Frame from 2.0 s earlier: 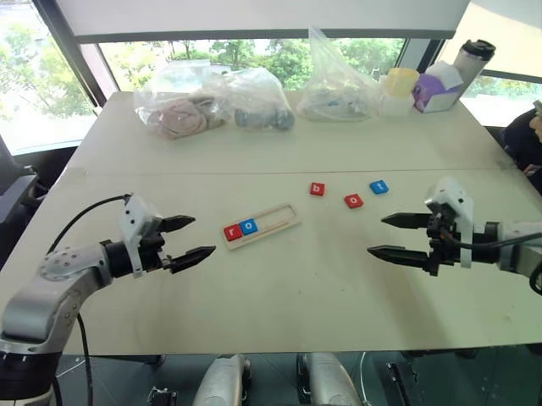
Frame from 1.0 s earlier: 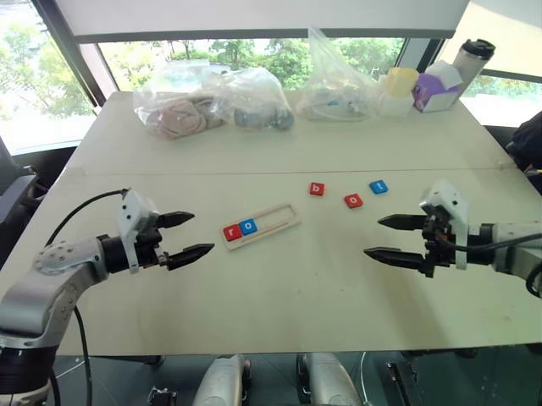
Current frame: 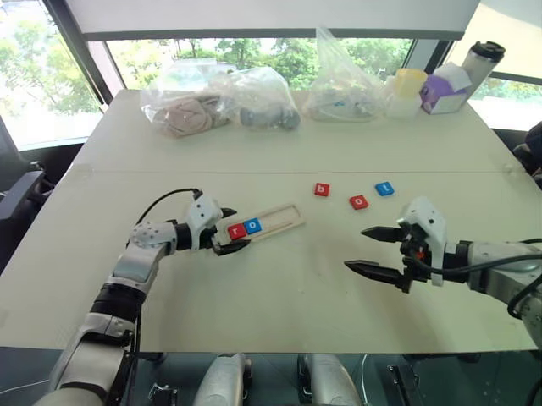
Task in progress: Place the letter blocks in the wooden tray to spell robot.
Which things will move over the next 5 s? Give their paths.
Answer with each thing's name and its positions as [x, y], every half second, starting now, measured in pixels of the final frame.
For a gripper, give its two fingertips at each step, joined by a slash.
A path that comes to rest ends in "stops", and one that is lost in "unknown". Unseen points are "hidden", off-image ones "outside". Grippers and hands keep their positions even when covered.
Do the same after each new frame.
wooden tray: [265, 224] [267, 226] [269, 229] [280, 237] [293, 244] [306, 250] [301, 250] [295, 249] [294, 249] [290, 247] [286, 247]
red letter r block: [237, 231] [239, 232] [242, 234] [251, 240] [263, 243] [274, 246] [270, 246] [265, 246] [264, 246] [262, 245] [257, 245]
blue letter o block: [252, 226] [254, 228] [256, 230] [267, 237] [279, 242] [291, 247] [287, 247] [282, 246] [281, 246] [278, 245] [274, 245]
blue letter t block: [384, 189] [384, 189] [383, 189] [384, 189] [385, 189] [385, 189] [384, 189] hidden hidden [369, 182] [364, 180]
left gripper: [237, 211]/[252, 241] [241, 216]/[254, 244] [245, 221]/[256, 247] [256, 227]/[264, 255] [270, 231]/[274, 260] [284, 234]/[285, 266] [273, 220]/[277, 255] [249, 200]/[261, 235] [229, 200]/[248, 232] [225, 198]/[246, 228] [224, 198]/[246, 228]
right gripper: [361, 233]/[344, 262] [362, 230]/[344, 260] [363, 227]/[344, 258] [366, 227]/[346, 257] [367, 228]/[348, 259] [368, 230]/[349, 261] [357, 208]/[334, 232] [336, 176]/[307, 190] [330, 177]/[298, 188] [324, 179]/[292, 186] [313, 179]/[293, 183]

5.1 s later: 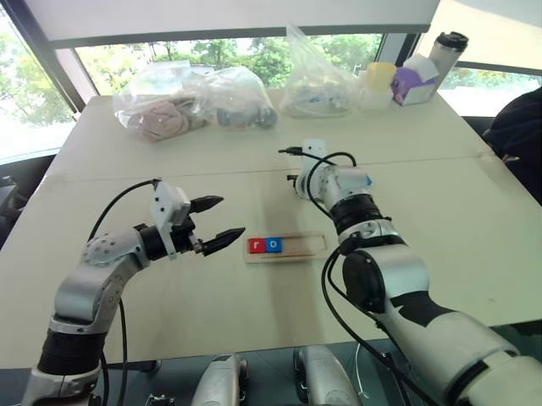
wooden tray: [285, 247] [290, 248] [292, 248] [293, 248] [294, 248] [300, 249] stops
red letter r block: [257, 245] [260, 245] [262, 245] [263, 245] [264, 245] [269, 245] stops
blue letter o block: [274, 245] [276, 245] [278, 245] [279, 245] [281, 245] [286, 245] stops
red letter b block: hidden [365, 210] [378, 235] [381, 247] [383, 251] [390, 255] [390, 254] [389, 254] [377, 247] [326, 219] [306, 239]
red letter o block: hidden [344, 195] [344, 196] [346, 196] [347, 197] [355, 198] [355, 198] [354, 199] [354, 200] hidden [352, 196]
blue letter t block: [363, 180] [367, 181] [369, 182] [370, 182] [372, 182] [380, 184] [381, 184] [379, 185] [379, 186] hidden [378, 183]
left gripper: [224, 198]/[246, 228] [233, 200]/[254, 230] [238, 203]/[257, 234] [238, 203]/[257, 234] [239, 201]/[258, 233] [241, 199]/[259, 231] [238, 202]/[257, 235] stops
right gripper: [311, 179]/[294, 183] [364, 201]/[345, 207] [387, 232]/[366, 237] [393, 221]/[363, 229] [400, 203]/[368, 221] [408, 230]/[411, 267] [385, 233]/[396, 268] [385, 240]/[392, 266] [376, 237]/[379, 256] [328, 210]/[326, 230] [308, 229]/[306, 247]

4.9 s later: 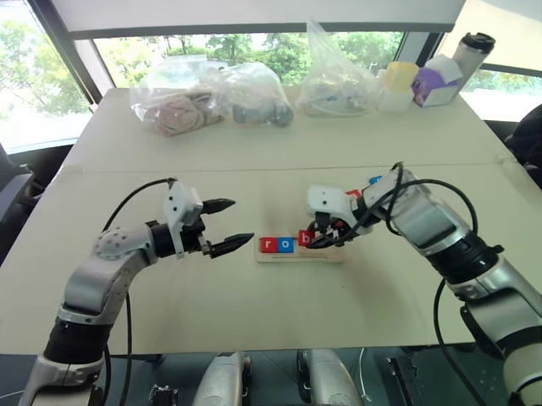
right gripper: [308, 228]/[307, 246] [307, 231]/[305, 250] [303, 227]/[305, 264] [313, 192]/[309, 226] [313, 214]/[309, 249] [311, 216]/[305, 251] [309, 219]/[301, 253] [323, 207]/[307, 235] [347, 186]/[320, 206] [366, 173]/[330, 184] [371, 186]/[337, 195]

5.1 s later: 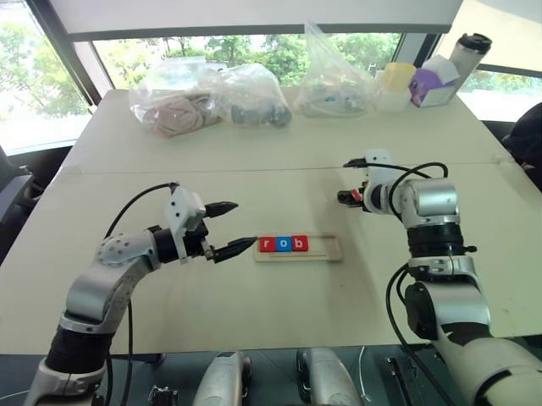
red letter o block: [352, 196] hidden [370, 236] [382, 244] [384, 254] [385, 254] [387, 254] [388, 255] [385, 253] [362, 235] [334, 229]
right gripper: [372, 189]/[338, 197] [363, 193]/[344, 198] [379, 231]/[360, 237] [392, 240]/[372, 245] [401, 239]/[365, 247] [388, 209]/[360, 232] [401, 237]/[402, 277] [387, 237]/[389, 272] [385, 243]/[384, 266] [363, 226]/[362, 245] [336, 219]/[334, 239]

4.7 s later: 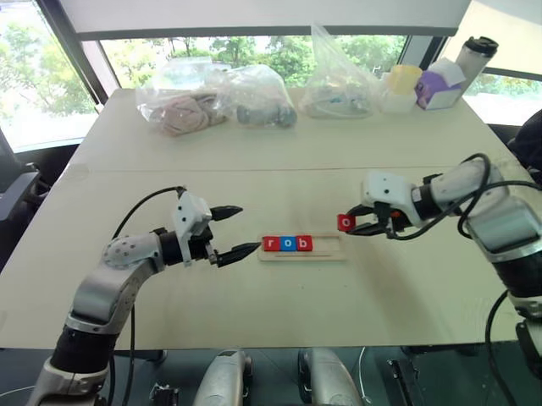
red letter o block: [346, 222] [326, 233] [319, 238] stops
blue letter t block: hidden [379, 183] [379, 183] [379, 183] [378, 182] [377, 182] [377, 182] [378, 182] [376, 182] [371, 204] [371, 227]
left gripper: [243, 209]/[262, 244] [242, 210]/[262, 244] [242, 210]/[262, 244] [242, 211]/[262, 245] [242, 212]/[262, 245] [244, 212]/[263, 245] [245, 211]/[264, 245] [246, 211]/[264, 245] [246, 211]/[263, 245] [248, 213]/[265, 250] [250, 221]/[263, 261]
right gripper: [347, 213]/[346, 233] [328, 223]/[326, 243] [320, 227]/[319, 249] [318, 227]/[319, 256] [317, 214]/[317, 250] [356, 192]/[344, 219] [395, 169]/[371, 188] [396, 173]/[367, 185] [388, 176]/[357, 184] [380, 199]/[360, 205] [381, 223]/[361, 230]

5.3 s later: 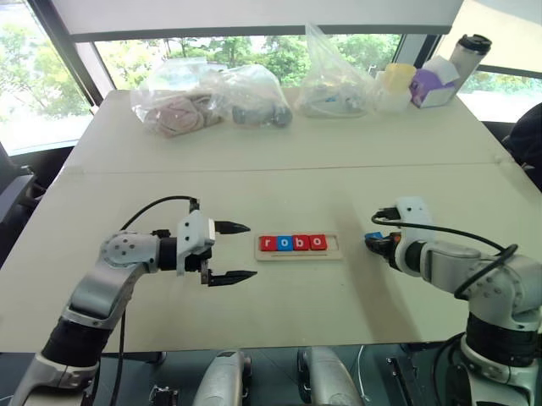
blue letter t block: [374, 239] [377, 242] [378, 245] [378, 246] [378, 247] [374, 246] [363, 246] [364, 247] [362, 247] [360, 246] [351, 241]
right gripper: [385, 235]/[365, 242] [393, 231]/[381, 250] [399, 224]/[398, 258] [388, 226]/[401, 264] [374, 227]/[392, 263] [368, 233]/[380, 257] [362, 236]/[368, 256] [364, 235]/[371, 260] [362, 233]/[369, 263] [357, 232]/[364, 262] [351, 232]/[352, 250]

